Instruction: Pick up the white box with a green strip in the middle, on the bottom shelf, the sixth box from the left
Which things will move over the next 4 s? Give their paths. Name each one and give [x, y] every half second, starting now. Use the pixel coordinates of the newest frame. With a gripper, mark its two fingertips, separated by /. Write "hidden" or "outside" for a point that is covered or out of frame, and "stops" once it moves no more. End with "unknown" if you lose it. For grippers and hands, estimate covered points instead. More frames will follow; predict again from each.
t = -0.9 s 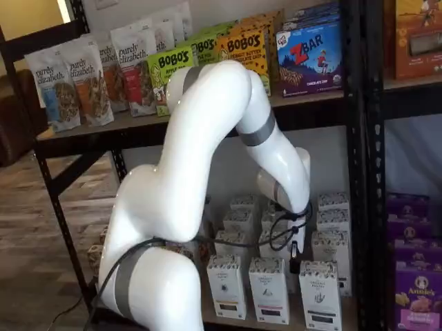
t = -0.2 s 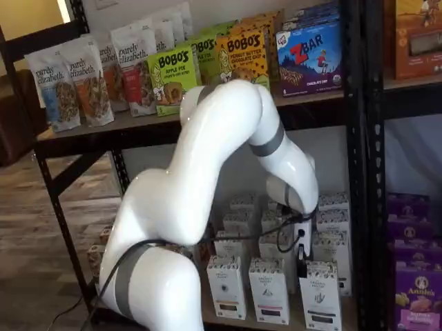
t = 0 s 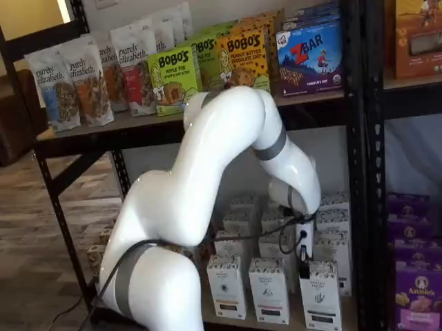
white box with green strip: [320, 296] [320, 296] [320, 296] [320, 296] [320, 296] [320, 296] [318, 297] [314, 298] [295, 300]
gripper: [305, 276]/[306, 254] [308, 282]/[309, 260] [313, 285]/[314, 263] [313, 288]/[314, 267] [311, 290]/[312, 272] [311, 290]/[312, 275] [311, 288]/[312, 276] [304, 290]/[305, 278] [284, 291]/[286, 278]

